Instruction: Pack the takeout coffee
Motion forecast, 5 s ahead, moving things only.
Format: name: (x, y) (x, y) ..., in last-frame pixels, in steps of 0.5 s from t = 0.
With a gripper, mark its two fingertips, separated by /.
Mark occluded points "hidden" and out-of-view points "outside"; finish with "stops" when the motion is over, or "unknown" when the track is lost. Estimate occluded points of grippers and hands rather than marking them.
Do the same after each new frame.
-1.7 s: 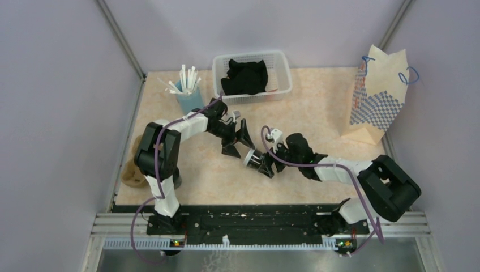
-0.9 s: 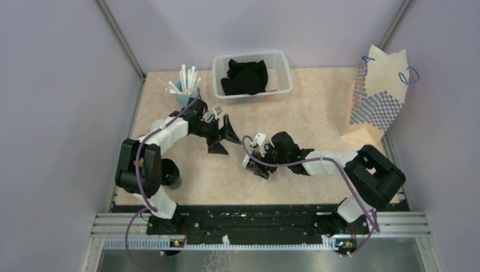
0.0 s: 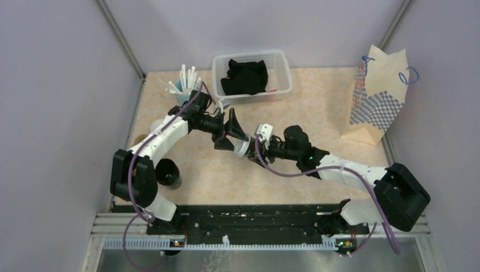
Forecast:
dark coffee cup with white lid: (248, 147) (248, 145) (247, 142) (254, 125) (256, 114) (246, 118) (240, 120) stops
robot's left gripper: (237, 149)/(248, 139) (238, 149)/(249, 141) (237, 143)/(249, 136) (253, 107)/(269, 107) (247, 111)/(263, 114) (236, 116)/(252, 120) (232, 115)/(249, 120) (231, 111)/(250, 116) (203, 116)/(227, 115) (173, 161)/(186, 155) (171, 164)/(179, 160)
robot's right gripper: (249, 157)/(254, 143) (249, 159)/(254, 143) (250, 156)/(260, 136) (281, 146)/(302, 135) (292, 149)/(314, 142) (289, 151)/(310, 143) (288, 150)/(310, 142) (287, 150)/(308, 142) (278, 149)/(299, 142) (273, 158)/(292, 151) (273, 161)/(292, 155)

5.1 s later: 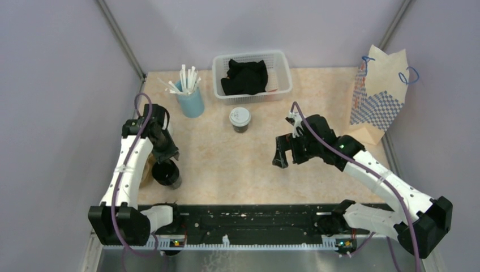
dark translucent open cup: (168, 174) (168, 174) (166, 174) (165, 173) (164, 171) (170, 155) (219, 138) (256, 132) (262, 133) stops
robot's left gripper: (171, 163)/(177, 159) (171, 161)/(174, 160) (172, 163)/(173, 162) (172, 161)/(172, 161) (171, 159)/(171, 159) (173, 146)/(173, 146) (228, 126)/(228, 126) (270, 126)/(270, 126) (264, 129)/(274, 132) (187, 111)/(208, 106) (162, 128)/(171, 122)
robot's right gripper: (274, 162)/(292, 155) (273, 161)/(292, 155) (273, 161)/(291, 154) (272, 161)/(290, 154) (272, 161)/(290, 154) (271, 163)/(289, 156) (282, 147)/(303, 142) (316, 130)/(342, 130) (317, 132)/(343, 133) (304, 135)/(328, 134) (292, 129)/(315, 126)

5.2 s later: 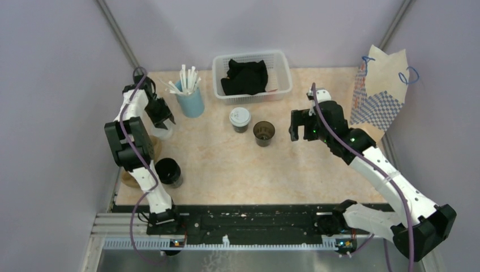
robot's left gripper: (168, 128)/(175, 123) (169, 121)/(172, 120) (169, 123)/(171, 122) (170, 123)/(171, 122) (171, 123)/(171, 123) (169, 122)/(169, 122) (170, 124)/(170, 124) (169, 123)/(169, 123) (168, 123)/(168, 123) (160, 118)/(160, 118) (156, 112)/(161, 109)

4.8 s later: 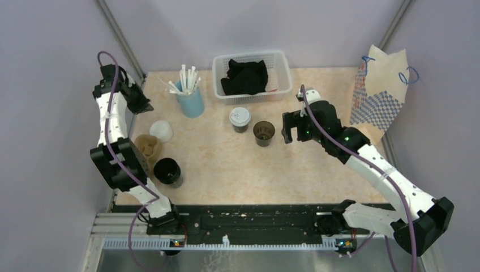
robot's left gripper: (154, 109)/(154, 109) (167, 126)/(174, 122) (169, 126)/(174, 124) stops

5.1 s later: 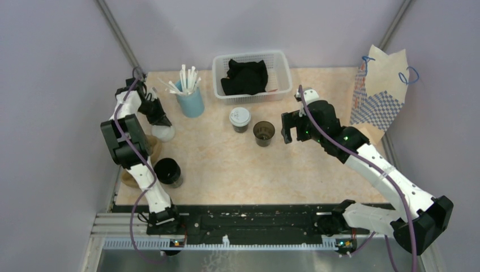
white plastic lid: (163, 131) (164, 131) (165, 131) (165, 132) (165, 133) (165, 133) (165, 133) (166, 133) (165, 132) (161, 131) (154, 115)
robot's left gripper: (171, 125)/(171, 125) (171, 124)/(172, 124) (171, 124)/(173, 123) (172, 124)/(173, 124) (174, 126)/(174, 125) (174, 126)/(174, 125) (174, 126)/(174, 125) (173, 126)/(173, 125) (172, 124)/(173, 124) (166, 123)/(166, 123) (152, 108)/(152, 108)

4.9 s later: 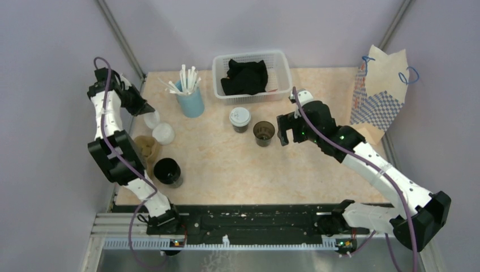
white plastic lid: (151, 118) (169, 98) (241, 142) (254, 163) (254, 164) (256, 162) (263, 142) (267, 113) (263, 109) stops
robot's left gripper: (154, 110)/(154, 110) (167, 88)/(167, 88) (234, 95)/(234, 95) (232, 141)/(242, 137) (236, 170)/(244, 168) (246, 164)/(246, 164) (262, 144)/(262, 144) (269, 116)/(269, 116) (266, 113)/(266, 113) stops
robot's right gripper: (279, 134)/(301, 126) (269, 128)/(289, 121) (255, 114)/(267, 110) (269, 152)/(288, 151) (273, 157)/(292, 156) (274, 157)/(293, 156) (272, 149)/(289, 144) (266, 108)/(274, 103) (269, 106)/(275, 103) (264, 107)/(267, 104) (264, 107)/(267, 105)

